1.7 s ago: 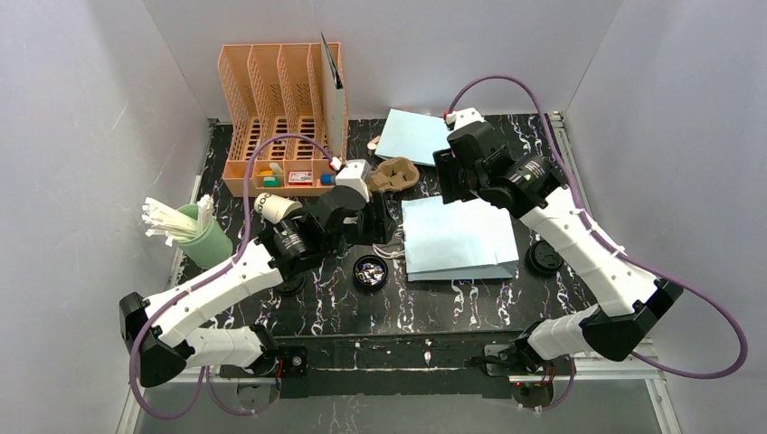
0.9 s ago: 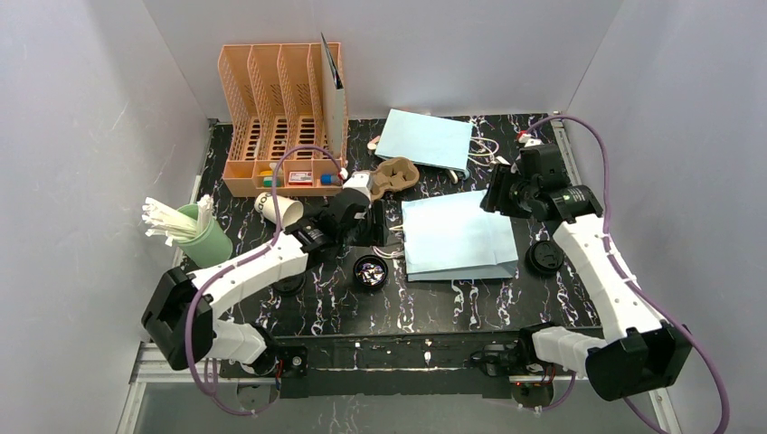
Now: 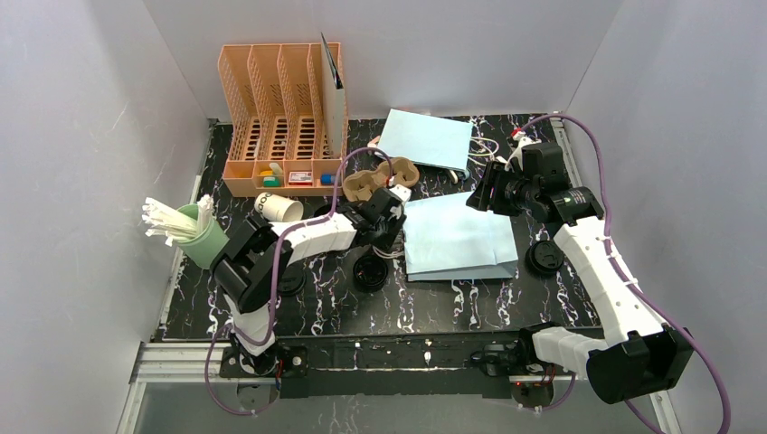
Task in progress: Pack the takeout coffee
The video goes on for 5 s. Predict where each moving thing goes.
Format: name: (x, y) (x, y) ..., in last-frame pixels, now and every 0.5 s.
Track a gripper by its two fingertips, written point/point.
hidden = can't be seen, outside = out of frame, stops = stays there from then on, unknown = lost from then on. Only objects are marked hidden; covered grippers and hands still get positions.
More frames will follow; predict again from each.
light blue paper bag: (459, 236) (462, 234) (456, 222) (462, 215) (459, 198) (455, 188) (457, 193) (456, 196) (455, 201) (466, 211) (473, 216)
left gripper: (393, 247)/(401, 235) (398, 222)/(403, 215) (409, 201)/(413, 196) (441, 183)/(444, 178) (458, 164)/(461, 159) (459, 157)/(461, 152) (460, 157)/(466, 150) (421, 148)/(440, 135) (392, 160)/(412, 145) (371, 180)/(384, 164) (364, 189)/(370, 173)
right gripper: (477, 210)/(467, 203) (460, 212)/(452, 207) (457, 204)/(451, 199) (468, 192)/(462, 186) (473, 187)/(465, 178) (465, 184)/(455, 173) (469, 174)/(460, 164) (472, 158)/(463, 150) (484, 146)/(472, 135) (510, 163)/(497, 152) (518, 155)/(505, 139)

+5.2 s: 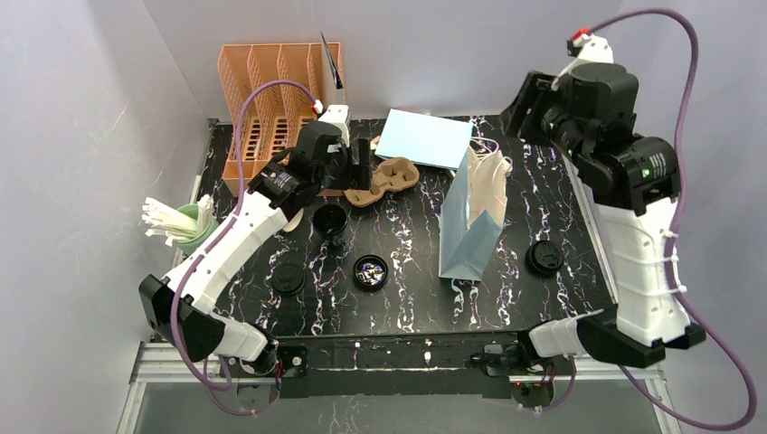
left gripper: (364, 189)/(369, 174) (324, 221)/(330, 206) (292, 247)/(298, 233) (293, 253)/(300, 240) (296, 255)/(303, 242) (299, 254)/(307, 241) (303, 253)/(312, 240) (314, 251)/(322, 237) (327, 227)/(336, 213) (323, 198)/(336, 187) (328, 197)/(341, 187)
right gripper: (515, 139)/(501, 119) (386, 177)/(380, 161) (372, 183)/(368, 169) (374, 187)/(369, 173) (374, 187)/(368, 174) (375, 188)/(370, 176) (378, 187)/(373, 178) (382, 184)/(377, 174) (386, 192)/(381, 183) (384, 188)/(381, 178) (382, 184)/(380, 174)

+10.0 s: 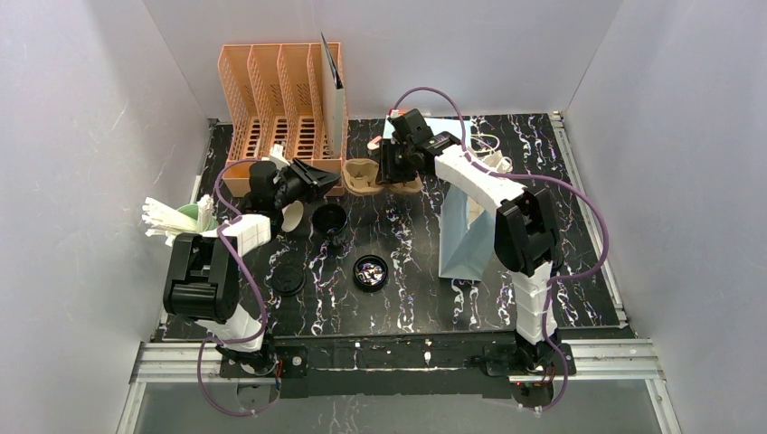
brown pulp cup carrier: (382, 175) (381, 176) (383, 173) (385, 164) (388, 147) (385, 123) (439, 109) (500, 114) (523, 121) (510, 129) (498, 133)
brown pulp cup carrier: (382, 177) (381, 178) (382, 179) (377, 183) (372, 191) stops
left gripper: (330, 187)/(340, 177) (332, 187)/(342, 178) (340, 183)/(345, 179) (338, 188)/(343, 184) (330, 196)/(335, 191) (323, 189)/(333, 181) (360, 183)/(375, 171) (430, 211)/(446, 195) (462, 216)/(478, 198) (466, 206)/(478, 188) (456, 203)/(465, 188)
right gripper: (381, 185)/(379, 175) (380, 186)/(378, 176) (382, 183)/(380, 174) (384, 175)/(381, 165) (388, 157)/(383, 150) (386, 136)/(381, 130) (440, 127)/(434, 119) (498, 135)/(492, 125) (521, 144)/(515, 134) (508, 150)/(502, 142) (497, 154)/(491, 146)

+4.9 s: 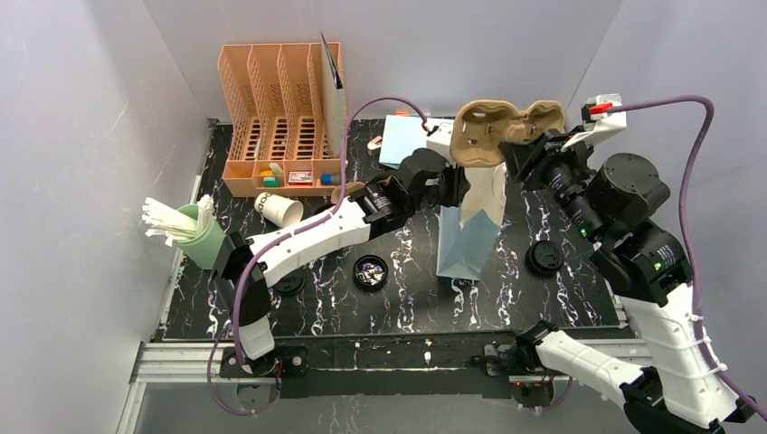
light blue paper bag: (471, 216) (447, 222) (428, 231) (423, 233) (431, 231) (434, 240) (435, 244) (442, 243) stops
brown pulp cup carrier: (507, 132) (471, 135) (442, 153) (415, 173) (416, 190) (427, 207) (428, 206) (434, 200) stops
left gripper: (461, 203)/(470, 187) (441, 203)/(450, 189) (416, 199)/(422, 188) (397, 193)/(401, 184) (405, 183)/(408, 176) (416, 182)/(419, 175) (414, 181)/(418, 174) (409, 185)/(414, 174) (405, 192)/(412, 179) (403, 202)/(411, 186) (403, 212)/(412, 197)
right gripper: (506, 152)/(500, 144) (471, 158)/(465, 151) (446, 174)/(441, 167) (423, 191)/(419, 184) (423, 207)/(420, 201) (436, 222)/(433, 215) (439, 217)/(435, 210) (446, 210)/(443, 203) stops

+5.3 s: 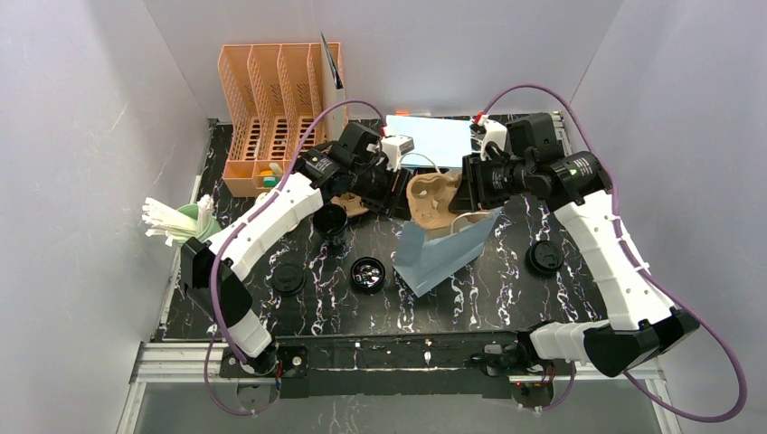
brown pulp cup carrier: (437, 201) (441, 199) (442, 200) (443, 201) (441, 205) (443, 213) (445, 220) stops
left gripper: (404, 219)/(412, 204) (399, 213)/(409, 199) (397, 215)/(409, 200) (394, 217)/(409, 201) (393, 218)/(409, 201) (395, 216)/(409, 201) (397, 215)/(409, 200) (412, 213)/(428, 200) (423, 198)/(438, 188) (423, 180)/(437, 172) (418, 169)/(431, 163)
right gripper: (452, 213)/(448, 206) (454, 212)/(452, 205) (456, 213)/(454, 206) (458, 213)/(456, 206) (457, 216)/(454, 209) (458, 225)/(455, 217) (459, 233)/(455, 225) stops

